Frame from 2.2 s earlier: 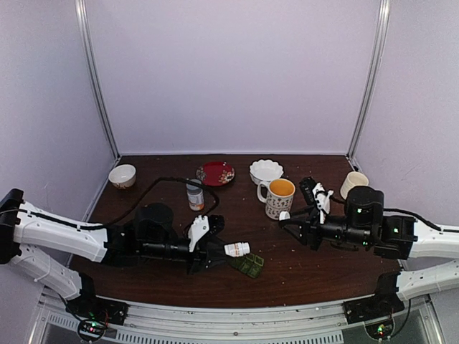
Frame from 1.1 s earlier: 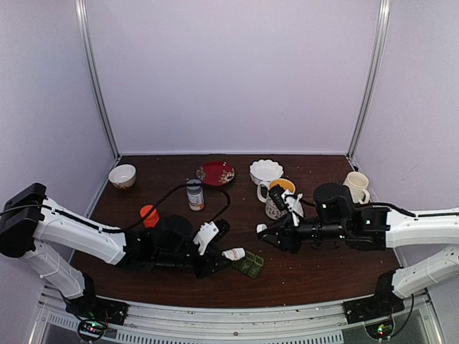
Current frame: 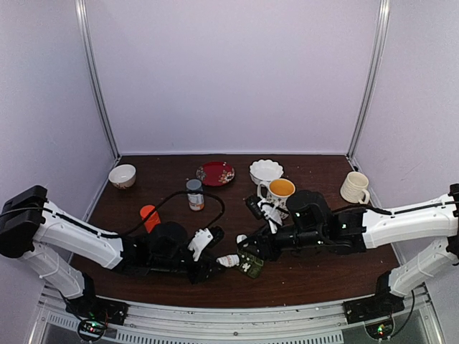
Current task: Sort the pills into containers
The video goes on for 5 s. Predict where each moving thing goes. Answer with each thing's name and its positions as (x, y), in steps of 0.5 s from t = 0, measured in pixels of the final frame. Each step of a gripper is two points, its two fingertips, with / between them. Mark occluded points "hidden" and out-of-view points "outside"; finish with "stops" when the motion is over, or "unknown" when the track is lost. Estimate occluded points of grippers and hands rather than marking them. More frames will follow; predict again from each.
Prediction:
white pill bottle with orange label: (228, 261) (225, 252) (221, 242) (224, 237) (229, 236) (235, 241) (247, 244) (250, 242) (246, 242) (240, 239) (238, 222)
white bottle cap: (241, 239) (246, 232) (253, 227) (251, 227) (247, 229) (249, 234) (260, 240) (263, 238) (258, 237) (251, 234) (248, 218)
left gripper: (223, 257)/(226, 268) (220, 250)/(223, 261) (215, 240)/(219, 253) (217, 235)/(221, 249) (220, 234)/(225, 249) (226, 238)/(230, 253) (237, 240)/(240, 254) (240, 239)/(243, 253) (237, 238)/(241, 253) (233, 234)/(237, 251) (232, 216)/(235, 232)
right gripper: (243, 237)/(237, 246) (248, 231)/(242, 239) (254, 225)/(249, 234) (252, 224)/(249, 236) (248, 224)/(247, 238) (250, 227)/(249, 243) (260, 231)/(261, 248) (263, 229)/(262, 248) (259, 229)/(257, 248) (254, 230)/(249, 243) (251, 220)/(245, 229)

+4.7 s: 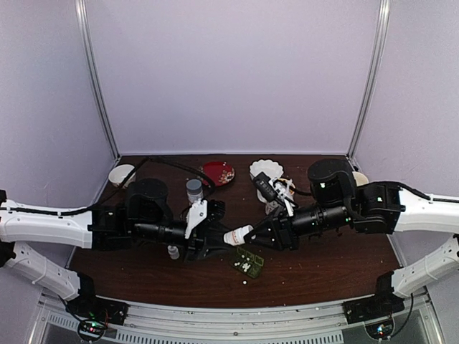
white pill bottle with orange label: (237, 236) (238, 214) (236, 202) (240, 211) (242, 214) (242, 216) (241, 216) (242, 216) (243, 215) (247, 215) (291, 233)
white bottle cap: (248, 231) (248, 211) (247, 199) (252, 208) (253, 212) (254, 214) (253, 213) (253, 213) (254, 212) (257, 212) (297, 230)
left gripper: (231, 230)/(235, 247) (232, 209)/(235, 225) (229, 197)/(232, 213) (234, 205)/(237, 222) (235, 208)/(237, 225) (235, 209)/(238, 227) (235, 210)/(237, 228) (235, 207)/(238, 229) (236, 204)/(239, 230) (235, 200)/(240, 231) (226, 185)/(236, 224)
right gripper: (251, 229)/(245, 239) (250, 216)/(245, 224) (274, 211)/(267, 233) (268, 183)/(270, 232) (256, 193)/(260, 224) (253, 204)/(255, 222) (253, 204)/(254, 222) (254, 205)/(253, 219) (255, 205)/(252, 217) (259, 207)/(254, 215) (299, 224)/(294, 232)

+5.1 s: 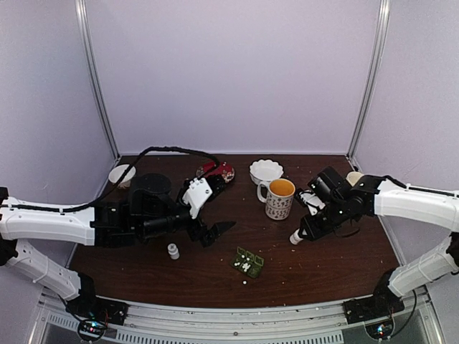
left gripper: (225, 183)/(236, 223) (219, 176)/(233, 218) (227, 217)/(232, 231) (228, 242)/(229, 245) (225, 258)/(226, 261) (230, 261)/(230, 264) (234, 262)/(235, 266) (238, 264)/(238, 268) (239, 264)/(239, 268) (237, 264)/(237, 268) (240, 271)/(238, 275)
right gripper: (304, 226)/(299, 234) (291, 226)/(290, 239) (283, 229)/(280, 240) (271, 235)/(268, 243) (257, 242)/(255, 246) (257, 245)/(256, 250) (257, 247)/(258, 254) (257, 250)/(259, 257) (256, 254)/(257, 259) (260, 250)/(260, 255) (268, 242)/(267, 247)

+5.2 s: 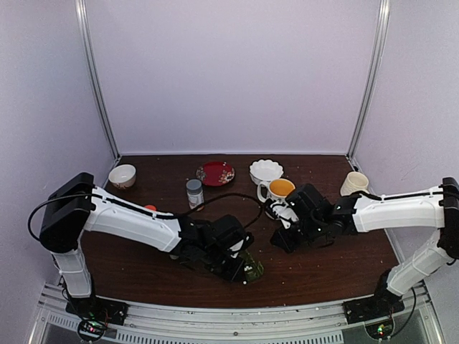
small white pill: (245, 282) hidden hidden hidden hidden hidden hidden hidden hidden (204, 241) hidden
left gripper: (244, 277)/(240, 281) (242, 285)/(237, 289) (247, 287)/(243, 290) (248, 288)/(244, 291) (249, 289)/(245, 292) (250, 289)/(246, 291) (250, 288)/(246, 291) (248, 284)/(244, 286) (249, 268)/(246, 270) (250, 256)/(247, 258) (227, 248)/(224, 250)
right gripper: (272, 238)/(270, 242) (276, 235)/(275, 239) (278, 236)/(276, 240) (279, 235)/(278, 239) (281, 234)/(280, 239) stops

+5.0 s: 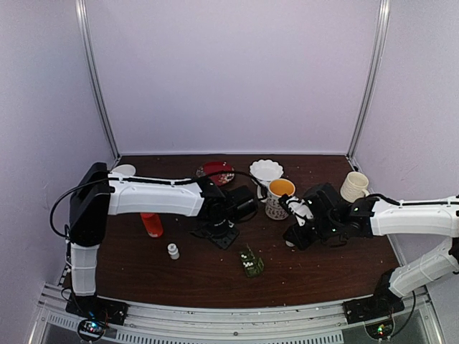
small white pill: hidden hidden (153, 200) (147, 198) stops
left gripper: (227, 248)/(224, 250) (191, 216)/(188, 219) (162, 192)/(160, 194) (152, 188)/(149, 190) (151, 191)/(148, 192) (151, 193)/(148, 194) (151, 193)/(148, 194) (150, 194)/(147, 195) stops
right gripper: (284, 233)/(283, 237) (282, 230)/(280, 234) (280, 227)/(278, 231) (283, 221)/(282, 225) (285, 213)/(284, 217) (285, 210)/(283, 214) (286, 209)/(285, 214) stops

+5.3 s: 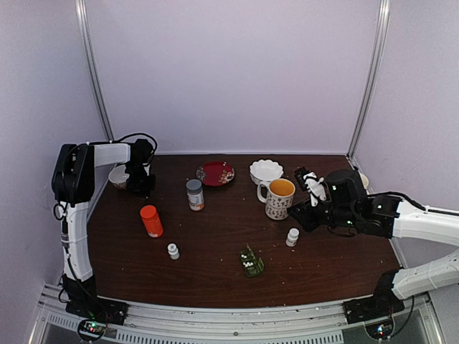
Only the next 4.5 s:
left gripper: (150, 196)/(147, 198) (152, 197)/(150, 199) (155, 198)/(152, 200) (164, 192)/(161, 194) (189, 191)/(186, 193) (221, 219)/(218, 222) (234, 247)/(230, 249) (242, 255)/(237, 257) (246, 257)/(242, 259) (247, 257)/(243, 259)

